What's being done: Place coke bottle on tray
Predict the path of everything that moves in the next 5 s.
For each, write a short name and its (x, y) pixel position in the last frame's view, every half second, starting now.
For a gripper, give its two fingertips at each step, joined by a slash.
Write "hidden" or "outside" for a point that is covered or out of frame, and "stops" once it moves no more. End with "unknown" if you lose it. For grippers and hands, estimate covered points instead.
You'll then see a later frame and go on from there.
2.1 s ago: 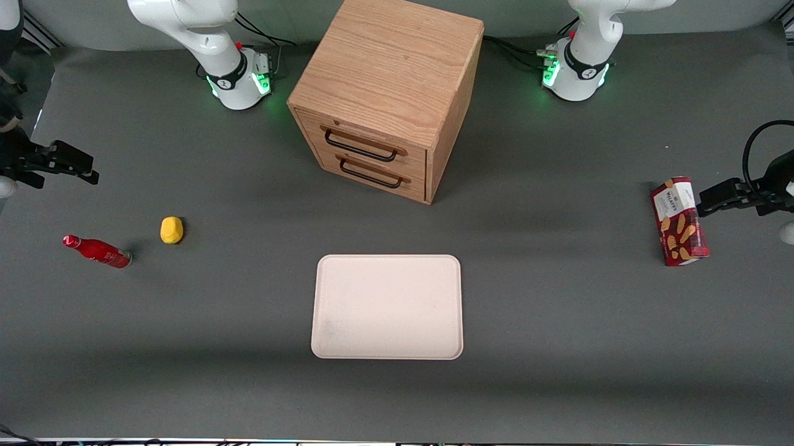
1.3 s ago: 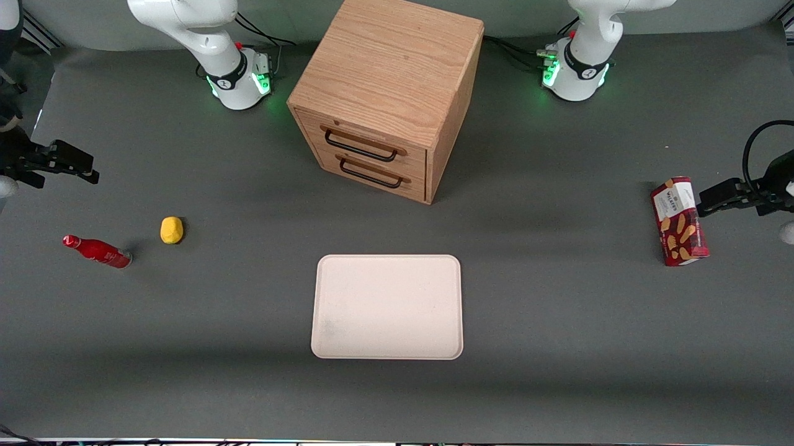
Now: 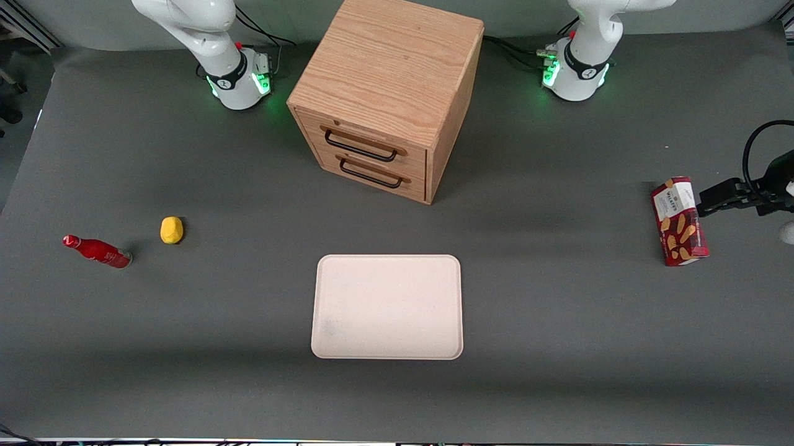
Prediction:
red coke bottle: (101, 251) (101, 251) (101, 251) (101, 251) (101, 251) (101, 251) (101, 251) (101, 252) (101, 254) (75, 248) (64, 238)
gripper: outside outside outside/(33, 228) (39, 257)/(75, 247) (59, 252)/(92, 244) (54, 245)/(88, 238) (58, 244)/(89, 237) (68, 244)/(84, 240) (71, 245)/(82, 242) (41, 242)/(54, 238) outside

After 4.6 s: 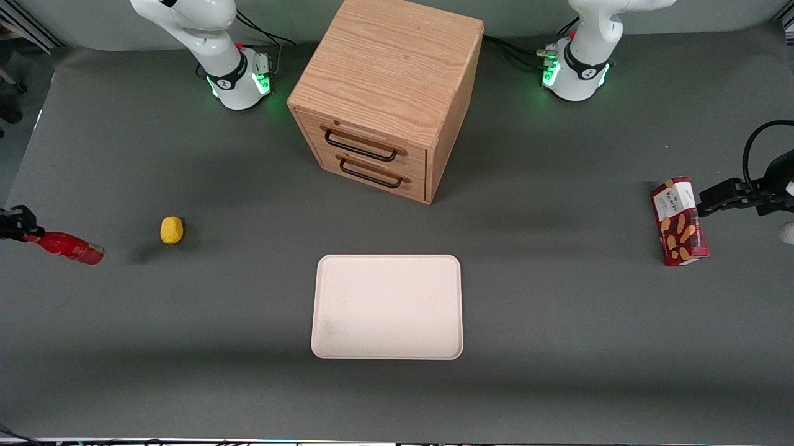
red coke bottle: (67, 247) (63, 235) (60, 223) (74, 217) (154, 228) (234, 239) (300, 261) (317, 291) (325, 302) stops
gripper: (27, 236)/(41, 232) outside outside (29, 200)/(48, 192) (145, 198)/(163, 192) (244, 192)/(261, 189) (277, 247)/(292, 245) (295, 281)/(309, 279) (308, 295)/(321, 294) (312, 293)/(326, 292) (299, 293)/(337, 290)

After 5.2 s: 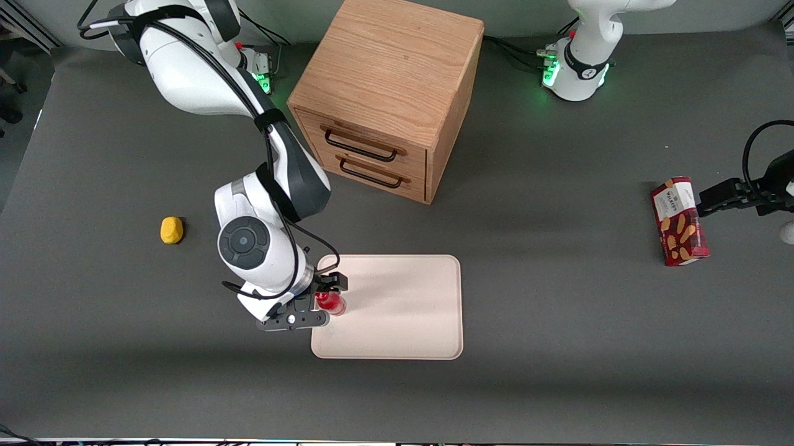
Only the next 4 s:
gripper: (298, 294)/(337, 291) (268, 267)/(311, 263) (197, 220)/(245, 220) (119, 206)/(165, 205) (67, 207)/(113, 204) (50, 208)/(97, 206) (40, 200)/(89, 198) (44, 195)/(92, 193) unknown

